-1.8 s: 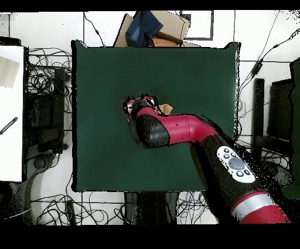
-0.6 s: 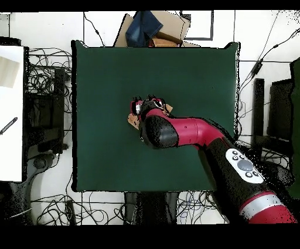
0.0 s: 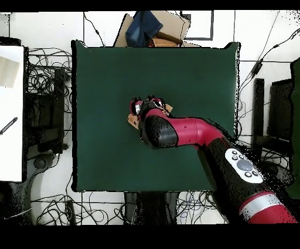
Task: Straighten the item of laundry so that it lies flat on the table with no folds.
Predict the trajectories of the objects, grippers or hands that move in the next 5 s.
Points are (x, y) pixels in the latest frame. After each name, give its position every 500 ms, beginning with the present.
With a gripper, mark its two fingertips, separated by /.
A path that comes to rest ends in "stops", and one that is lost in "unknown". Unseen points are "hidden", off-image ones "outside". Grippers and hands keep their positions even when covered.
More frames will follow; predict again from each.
gripper: (137, 97)/(147, 95) (136, 99)/(145, 97) (137, 99)/(147, 97) (144, 100)/(153, 99) (142, 101)/(151, 100) (140, 102)/(149, 100) (141, 104)/(151, 102) (149, 103)/(149, 103) (149, 103)/(149, 103) (149, 103)/(149, 103) (143, 104)/(153, 102)

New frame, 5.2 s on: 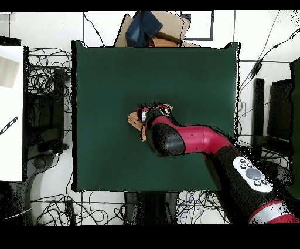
gripper: (142, 103)/(152, 101) (139, 107)/(149, 105) (136, 113)/(145, 111) (143, 113)/(143, 113) (142, 113)/(142, 113) (141, 114)/(141, 114) (134, 117)/(142, 115) (134, 117)/(142, 115) (136, 114)/(145, 112) (139, 116)/(148, 113) (148, 116)/(156, 115)

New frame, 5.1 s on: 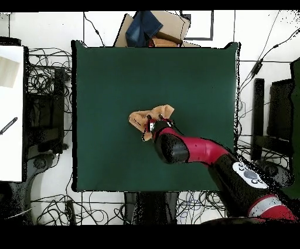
gripper: (150, 115)/(159, 115) (156, 113)/(165, 113) (158, 110)/(167, 109) (156, 110)/(165, 108) (151, 113)/(161, 111) (149, 115)/(158, 113) (145, 113)/(153, 111) (142, 109)/(145, 108) (140, 107)/(140, 107) (144, 107)/(144, 107) (147, 102)/(150, 102)

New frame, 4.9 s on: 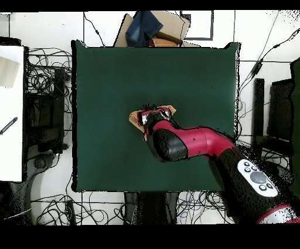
gripper: (148, 104)/(148, 104) (143, 102)/(153, 100) (134, 104)/(144, 101) (132, 109)/(142, 109) (143, 111)/(152, 115) (143, 115)/(152, 119) (141, 119)/(149, 124) (143, 121)/(151, 126) (135, 124)/(143, 129) (138, 118)/(146, 124) (162, 114)/(169, 121)

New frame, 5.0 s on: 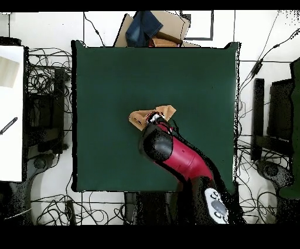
gripper: (161, 114)/(168, 120) (160, 117)/(167, 124) (159, 118)/(166, 124) (160, 118)/(167, 124) (160, 118)/(167, 124) (159, 115)/(166, 121) (158, 115)/(165, 121) (151, 115)/(158, 120) (149, 115)/(157, 121) (157, 118)/(164, 124) (153, 119)/(160, 125)

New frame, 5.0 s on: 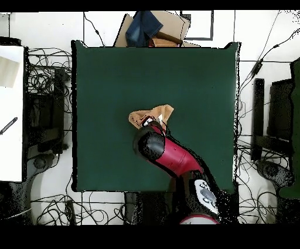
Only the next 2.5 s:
gripper: (152, 119)/(160, 125) (146, 119)/(153, 125) stops

